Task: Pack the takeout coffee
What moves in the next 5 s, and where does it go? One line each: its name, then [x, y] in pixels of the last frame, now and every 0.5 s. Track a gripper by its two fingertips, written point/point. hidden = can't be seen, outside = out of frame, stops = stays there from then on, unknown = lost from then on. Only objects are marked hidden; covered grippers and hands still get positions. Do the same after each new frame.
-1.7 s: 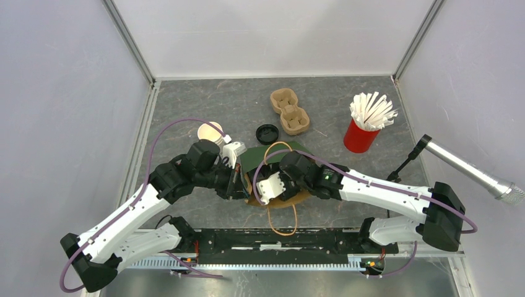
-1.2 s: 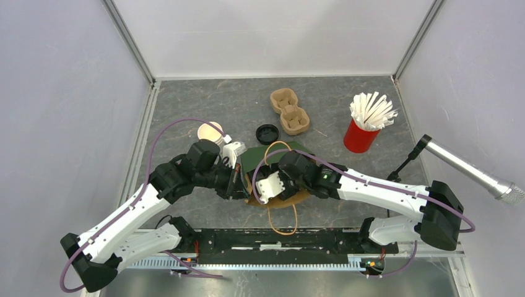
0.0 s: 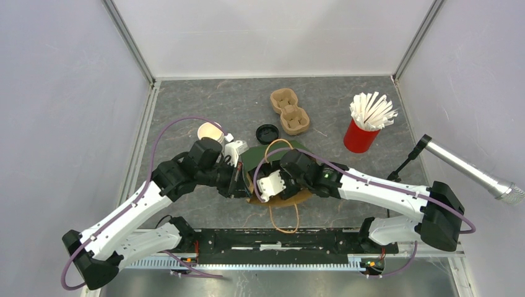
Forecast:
green paper bag: [279, 172] [281, 172] [282, 172] [283, 172] [284, 171] [284, 168] [282, 164] [280, 159] [277, 155] [277, 151] [277, 149]
robot's left gripper: [251, 195]/[251, 195] [252, 194]/[252, 194] [252, 193]/[252, 193] [253, 192]/[253, 192] [254, 191]/[254, 191] [256, 187]/[256, 187] [258, 183]/[258, 183] [256, 176]/[256, 176] [252, 166]/[252, 166] [247, 144]/[254, 144] [233, 124]/[256, 128]
robot's right gripper: [292, 176]/[285, 156] [293, 175]/[286, 153] [295, 177]/[287, 154] [294, 178]/[286, 156] [294, 179]/[287, 158] [289, 173]/[285, 153] [286, 165]/[285, 145] [287, 157]/[292, 137] [292, 143]/[306, 124] [292, 132]/[317, 116] [312, 107]/[342, 100]

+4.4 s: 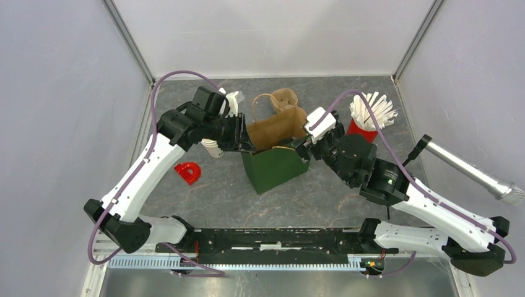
white wrapped straw: [372, 112] [372, 112] hidden hidden hidden hidden [372, 112] [377, 106] [384, 92] [344, 95] [309, 121]
robot's left gripper: [249, 150]/[254, 150] [235, 125]/[257, 129] [223, 130]/[246, 135] [222, 133]/[245, 138] [226, 131]/[248, 137] [227, 131]/[250, 137] [231, 129]/[252, 135] [232, 130]/[253, 136] [232, 129]/[254, 134] [230, 128]/[252, 133] [227, 127]/[250, 133]
robot's right gripper: [294, 136]/[316, 118] [301, 115]/[331, 105] [361, 102]/[376, 101] [366, 99]/[373, 98] [361, 104]/[367, 103] [363, 104]/[364, 104] [372, 99]/[373, 98] [385, 89]/[387, 89] [404, 70]/[405, 70] [363, 78]/[364, 78] [341, 87]/[342, 87]

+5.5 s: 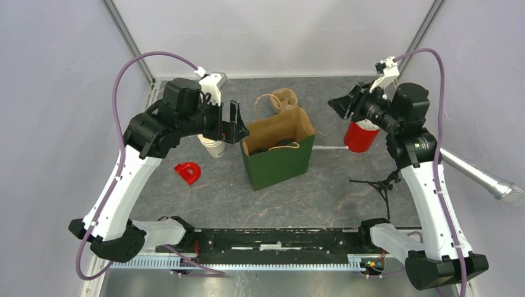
white wrapped straw: [326, 148] [328, 152] [328, 153] [328, 153] [328, 153] hidden hidden [327, 111] [321, 71] [281, 103] hidden
robot's left gripper: [225, 127]/[248, 133] [224, 131]/[246, 137] [218, 136]/[240, 142] [218, 142]/[239, 149] [217, 143]/[239, 150] [218, 143]/[240, 150] [218, 144]/[240, 151] [219, 138]/[241, 144] [219, 138]/[241, 144] [218, 136]/[240, 142] [214, 138]/[237, 143]
robot's right gripper: [330, 100]/[339, 99] [324, 130]/[335, 124] [336, 155]/[344, 139] [333, 163]/[336, 146] [327, 163]/[329, 149] [323, 158]/[324, 150] [326, 145]/[326, 144] [331, 110]/[331, 110] [316, 66]/[317, 65] [273, 108]/[273, 107] [272, 129]/[272, 126]

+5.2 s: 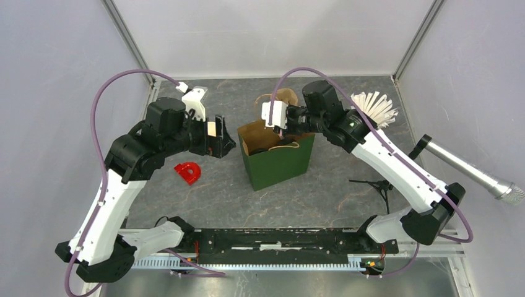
white wrapped straw: [362, 111] hidden hidden [362, 111] [362, 111] [362, 110] [370, 98] [370, 80] [344, 85] [306, 111] [275, 129]
robot's right gripper: [274, 126]/[274, 118] [301, 100]/[310, 92] [342, 89]/[358, 86] [349, 89]/[361, 86] [348, 101]/[355, 98] [353, 97]/[353, 96] [360, 79]/[360, 79] [394, 59]/[394, 59] [360, 67]/[360, 67] [332, 89]/[332, 89] [300, 107]/[301, 107]

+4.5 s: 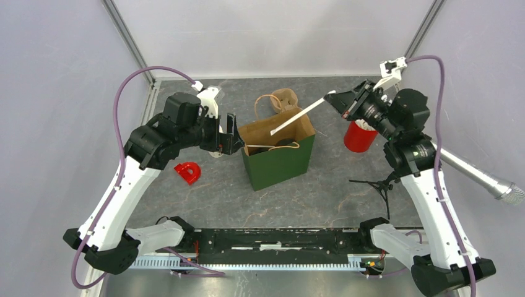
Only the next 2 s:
white wrapped straw: [303, 113] [273, 130] [284, 137] [288, 137] [288, 137]
robot's left gripper: [221, 138]/[243, 144] [221, 138]/[243, 144] [218, 132]/[241, 138] [206, 103]/[232, 109] [192, 119]/[217, 127]
robot's right gripper: [327, 95]/[327, 95] [295, 107]/[296, 107] [298, 100]/[316, 102] [325, 84]/[354, 80] [348, 104]/[379, 102]

